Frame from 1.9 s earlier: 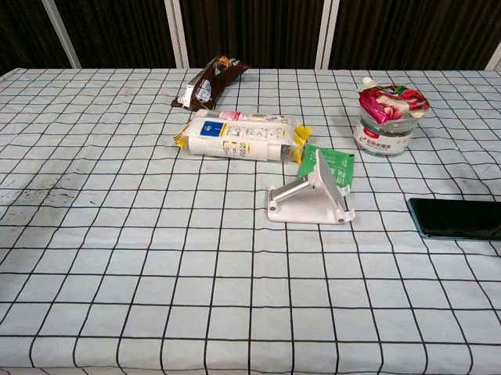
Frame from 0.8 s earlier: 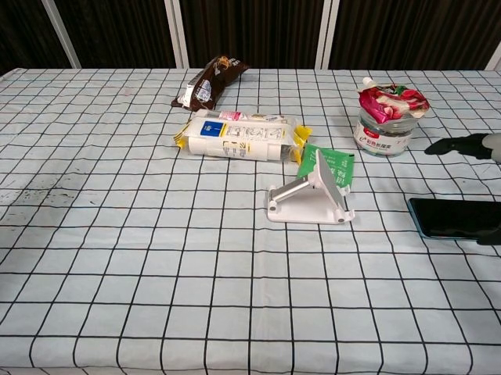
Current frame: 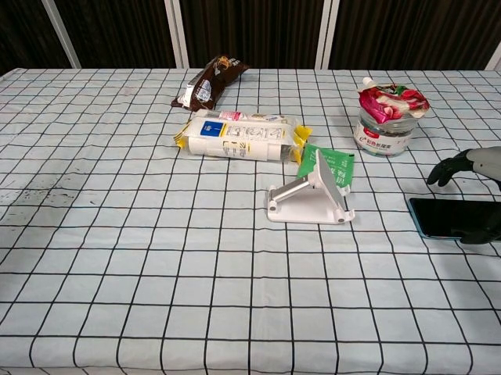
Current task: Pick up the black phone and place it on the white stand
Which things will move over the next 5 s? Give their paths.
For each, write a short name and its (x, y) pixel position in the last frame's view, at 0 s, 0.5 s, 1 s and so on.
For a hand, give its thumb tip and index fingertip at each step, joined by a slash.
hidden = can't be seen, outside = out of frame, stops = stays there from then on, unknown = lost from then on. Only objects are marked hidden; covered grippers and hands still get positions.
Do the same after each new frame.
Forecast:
black phone with blue edges: (479, 220) (479, 220) (479, 220) (479, 220) (480, 221) (483, 223) (482, 217) (470, 181) (445, 146) (409, 115) (377, 116)
black and silver robot hand: (461, 240)/(428, 182) (459, 238)/(429, 185) (458, 241)/(432, 191) (457, 242)/(435, 195) (457, 243)/(437, 197) (460, 245)/(440, 198) (460, 238)/(439, 192) (449, 198)/(437, 151) (433, 156)/(427, 110) (406, 119)/(407, 74) (375, 120)/(380, 74)

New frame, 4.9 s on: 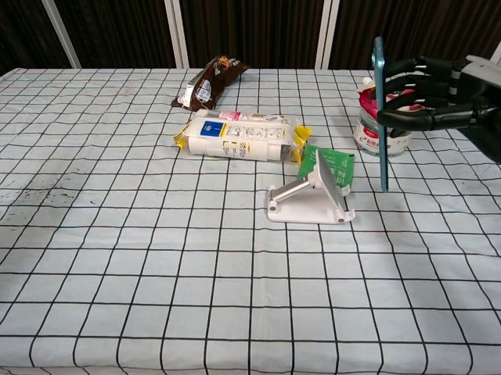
black phone with blue edges: (381, 113) (352, 135) (354, 127) (352, 128) (357, 127) (360, 134) (359, 142) (357, 147) (355, 151) (353, 153) (352, 155)
black and silver robot hand: (379, 117)/(384, 71) (350, 135)/(355, 94) (352, 126)/(360, 89) (351, 124)/(360, 91) (356, 124)/(367, 92) (360, 131)/(371, 98) (359, 139)/(369, 104) (356, 147)/(367, 110) (353, 153)/(364, 113) (350, 155)/(361, 115) (349, 158)/(359, 117)

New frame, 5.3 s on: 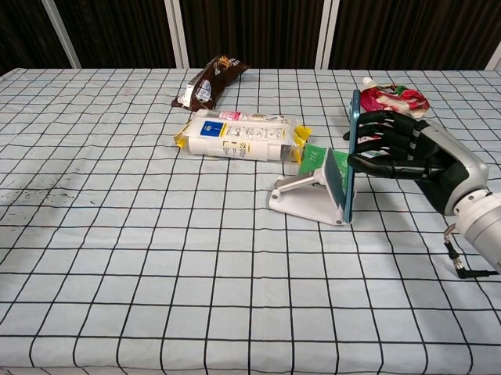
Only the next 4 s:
black phone with blue edges: (352, 156) (352, 158) (352, 159) (350, 160) (341, 160) (320, 159) stops
black and silver robot hand: (349, 159)/(359, 119) (349, 161)/(358, 120) (348, 163)/(356, 122) (346, 166)/(353, 124) (339, 169)/(350, 119) (332, 162)/(356, 90) (373, 122)/(409, 45) (422, 76)/(467, 0) outside

